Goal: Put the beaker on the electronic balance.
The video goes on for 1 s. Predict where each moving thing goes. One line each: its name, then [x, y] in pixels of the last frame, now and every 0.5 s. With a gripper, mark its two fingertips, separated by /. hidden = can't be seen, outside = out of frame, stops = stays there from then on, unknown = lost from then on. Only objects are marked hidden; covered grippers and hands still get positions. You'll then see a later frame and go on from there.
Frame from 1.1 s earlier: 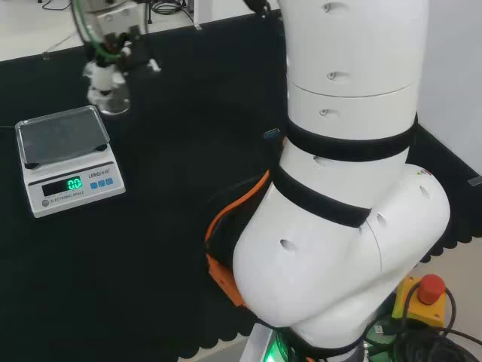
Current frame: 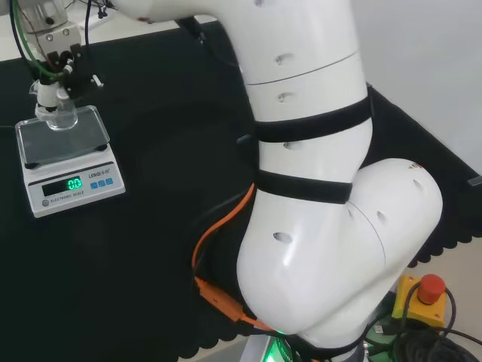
clear glass beaker: [55, 104] [66, 110] [74, 117]
robot gripper: [46, 115]/[66, 98] [59, 121]/[76, 104] [66, 127]/[83, 110]

